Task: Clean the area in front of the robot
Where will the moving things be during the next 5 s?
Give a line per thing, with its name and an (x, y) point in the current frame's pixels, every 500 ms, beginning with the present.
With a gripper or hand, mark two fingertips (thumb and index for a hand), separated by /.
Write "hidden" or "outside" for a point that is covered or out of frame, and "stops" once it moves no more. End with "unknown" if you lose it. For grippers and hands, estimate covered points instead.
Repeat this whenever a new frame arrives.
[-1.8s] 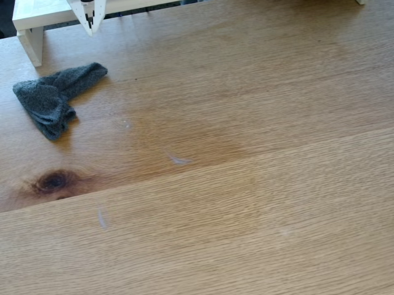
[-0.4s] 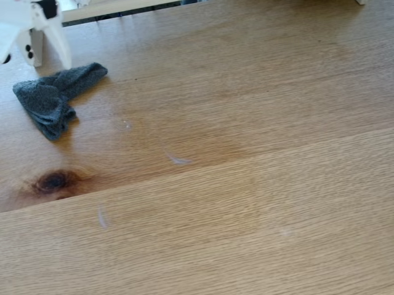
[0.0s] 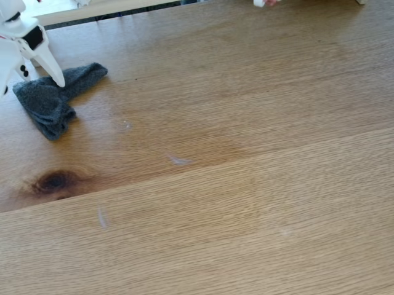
dark gray cloth: (54, 98) (53, 98) (70, 76) (113, 76) (133, 80) (134, 100) (105, 126) (100, 130) (130, 128) (108, 136) (134, 117)
white robot gripper: (28, 82)/(63, 87) (36, 88)/(54, 87) (52, 60)/(68, 57) (96, 61)/(110, 57) (118, 65)/(132, 60) (118, 85)/(132, 81) (89, 111)/(104, 109) (85, 118)/(100, 116) (112, 116)/(127, 112) (90, 121)/(105, 119) (114, 102)/(129, 98)
human hand: (260, 0)/(270, 4) (275, 0)/(288, 5) outside outside outside (369, 43)/(392, 52) (320, 35)/(343, 50) (344, 16)/(355, 33) (377, 22)/(388, 36) (327, 27)/(351, 41) outside

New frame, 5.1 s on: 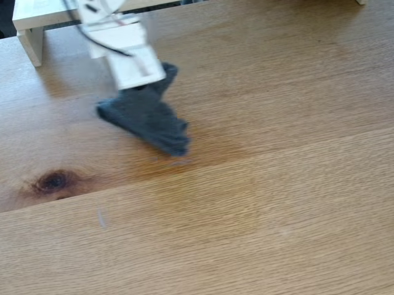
dark gray cloth: (147, 112) (201, 146) (174, 175) (178, 176) (189, 170) (127, 195) (106, 219) (111, 209) (122, 213) (98, 212) (53, 187)
white robot gripper: (125, 96)/(140, 92) (177, 134)/(189, 125) (144, 166)/(160, 159) (147, 165)/(162, 158) (159, 156)/(172, 148) (101, 177)/(117, 172) (77, 205)/(94, 198) (88, 194)/(105, 190) (99, 194)/(119, 189) (77, 192)/(97, 188) (35, 169)/(52, 167)
human hand: outside outside (391, 9)/(393, 29) (392, 25)/(393, 45) (393, 44)/(393, 64) (361, 67)/(378, 85) (340, 94)/(363, 114) (393, 37)/(393, 55) (382, 57)/(393, 76) (351, 53)/(371, 70) (342, 0)/(361, 1)

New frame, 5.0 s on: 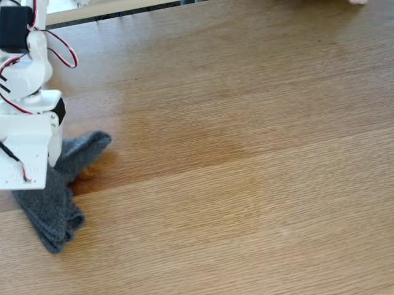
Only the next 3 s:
dark gray cloth: (53, 187) (27, 117) (22, 81) (24, 87) stops
white robot gripper: (35, 169)/(52, 167) (0, 98)/(15, 96) (0, 66)/(16, 63) (56, 60)/(65, 57) (84, 53)/(89, 50) (93, 45)/(97, 43) (102, 36)/(106, 36)

